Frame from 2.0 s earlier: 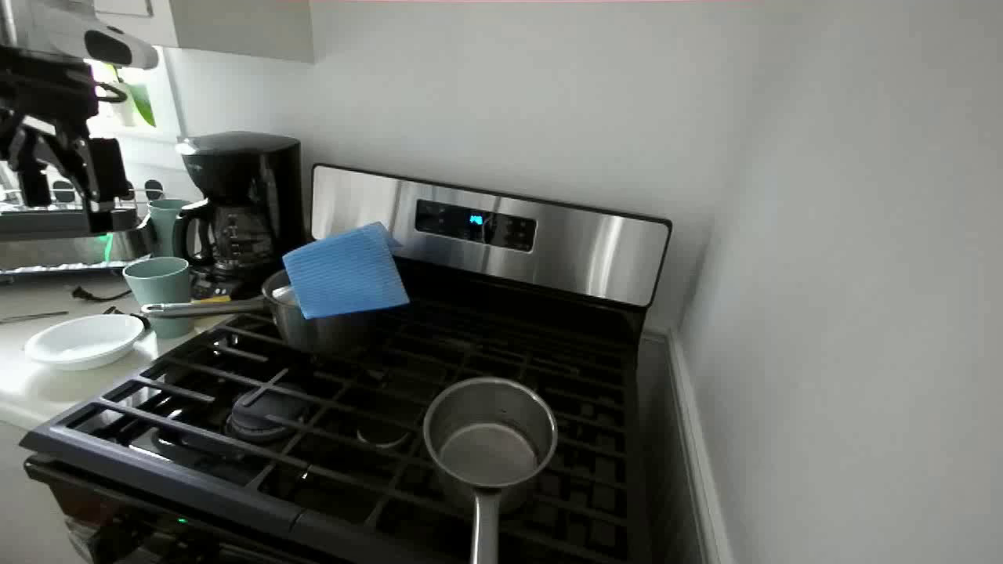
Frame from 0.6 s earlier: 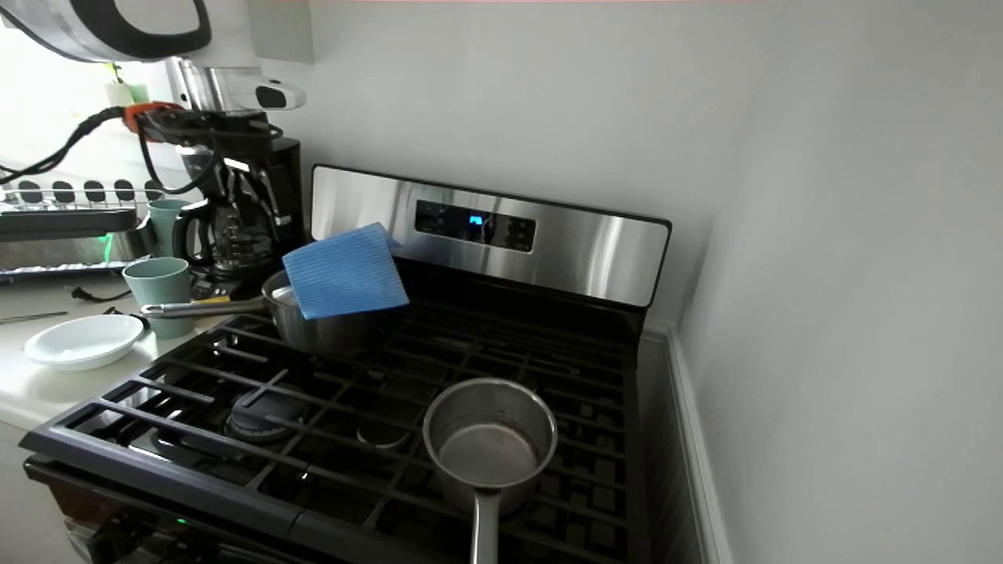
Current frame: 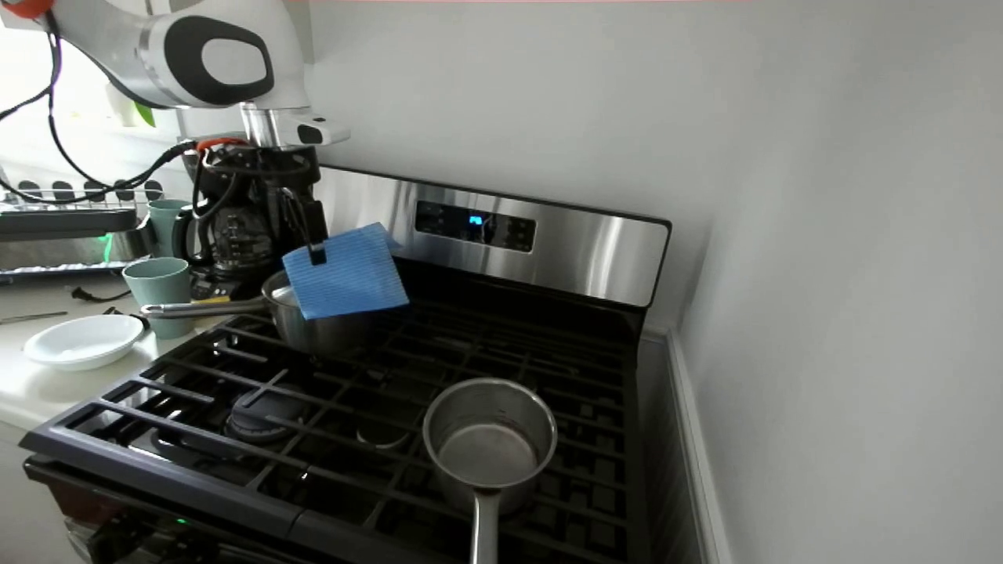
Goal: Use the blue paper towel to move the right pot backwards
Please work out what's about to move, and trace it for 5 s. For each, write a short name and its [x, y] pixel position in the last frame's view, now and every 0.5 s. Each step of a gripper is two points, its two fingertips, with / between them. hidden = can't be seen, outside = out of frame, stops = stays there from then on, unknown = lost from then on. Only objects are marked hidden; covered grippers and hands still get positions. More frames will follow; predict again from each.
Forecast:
blue paper towel: [346, 274] [352, 275] [360, 273] [377, 264] [394, 262] [408, 295] [426, 335] [438, 369] [472, 385] [483, 403] [479, 412]
gripper: [320, 263]/[307, 251] [328, 260]/[324, 256] [335, 252]/[335, 252] [355, 237]/[355, 237] [369, 240]/[368, 240] [381, 267]/[380, 267] [400, 305]/[399, 304] [411, 336]/[410, 336] [443, 358]/[442, 358] [462, 372]/[449, 370] [478, 377]/[438, 369]

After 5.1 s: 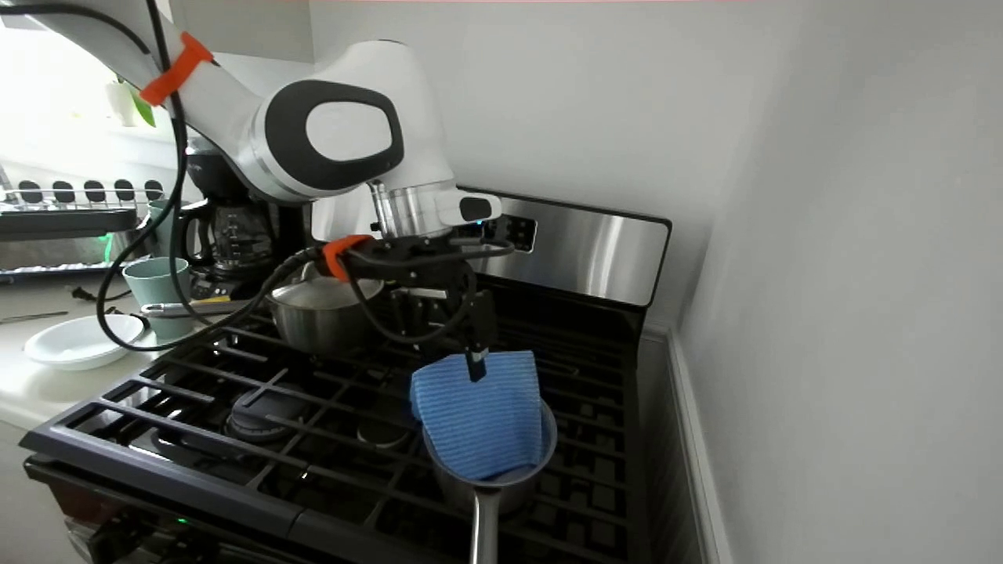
blue paper towel: [478, 414] [477, 415] [480, 417] [478, 417] [480, 412] [492, 377] [491, 321] [486, 323] [486, 325] [497, 327] [502, 330]
small steel saucepan without lid: [489, 454] [489, 454] [489, 454] [490, 453] [494, 445] [508, 410] [507, 349] [503, 349] [506, 349] [522, 351] [529, 356]
gripper: [479, 378]/[436, 369] [480, 400]/[431, 386] [475, 420]/[441, 405] [463, 421]/[454, 415] [460, 420]/[457, 418] [478, 383]/[474, 382] [474, 322]/[471, 321] [468, 333]/[465, 332] [471, 328]/[467, 327] [484, 337]/[481, 336] [492, 341]/[488, 340]

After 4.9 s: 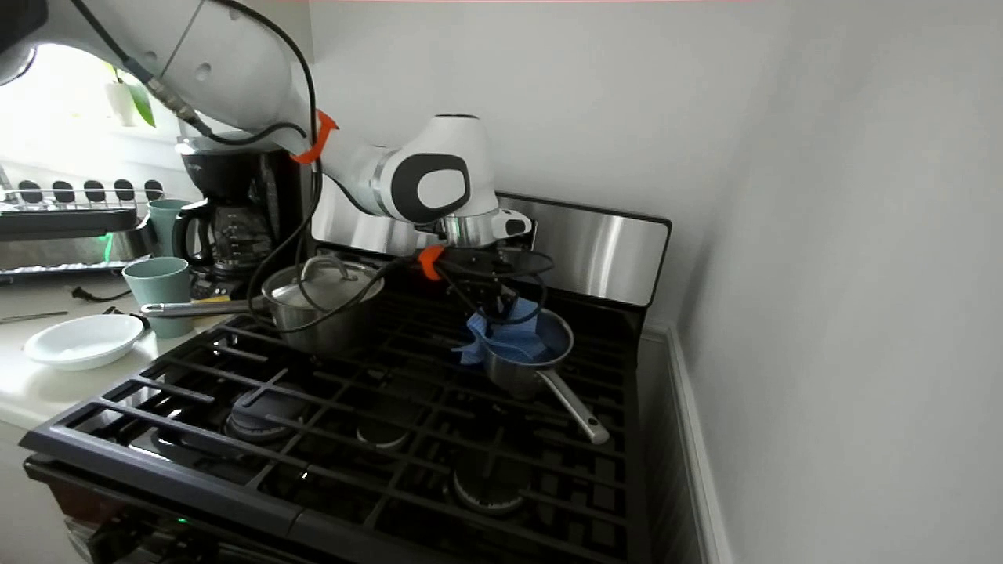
blue paper towel: [501, 331] [503, 327] [503, 327] [509, 324] [512, 320] [512, 323] [510, 325] [509, 324] [509, 322] [512, 312] [511, 287]
gripper: [490, 341]/[486, 340] [504, 336]/[489, 333] [521, 321]/[487, 317] [510, 316]/[500, 315] [511, 309]/[508, 309] [508, 313]/[503, 313] [506, 320]/[496, 319] [513, 316]/[495, 314] [516, 305]/[497, 303] [510, 293]/[509, 293] [515, 264]/[513, 264]

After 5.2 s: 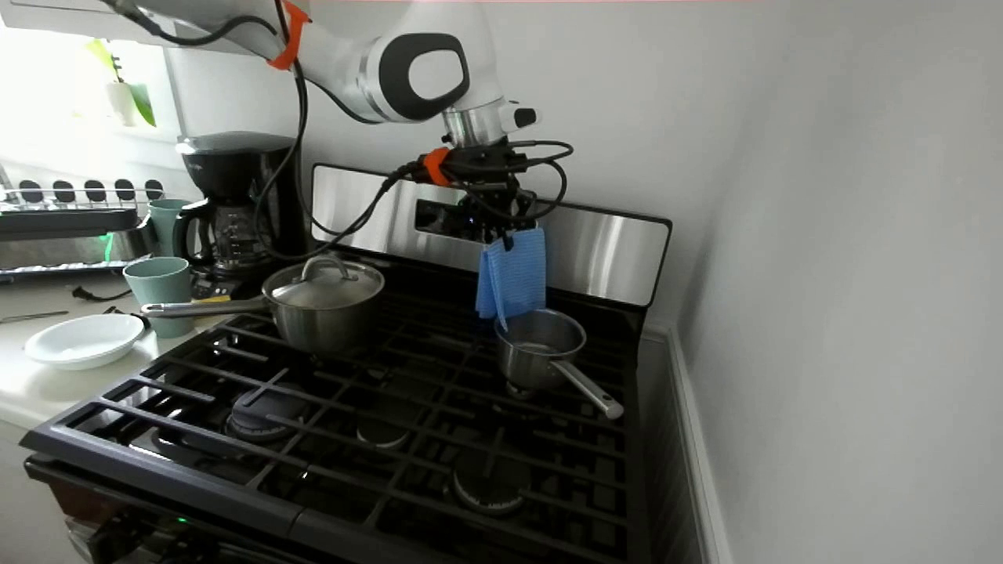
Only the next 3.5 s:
blue paper towel: [511, 276] [481, 276] [444, 304] [415, 334] [400, 348] stops
gripper: [509, 250]/[508, 250] [485, 243]/[484, 243] [444, 276]/[443, 276] [421, 304]/[418, 303] [425, 311]/[394, 309] [432, 302]/[381, 295] [431, 280]/[384, 265] [478, 233]/[434, 219]

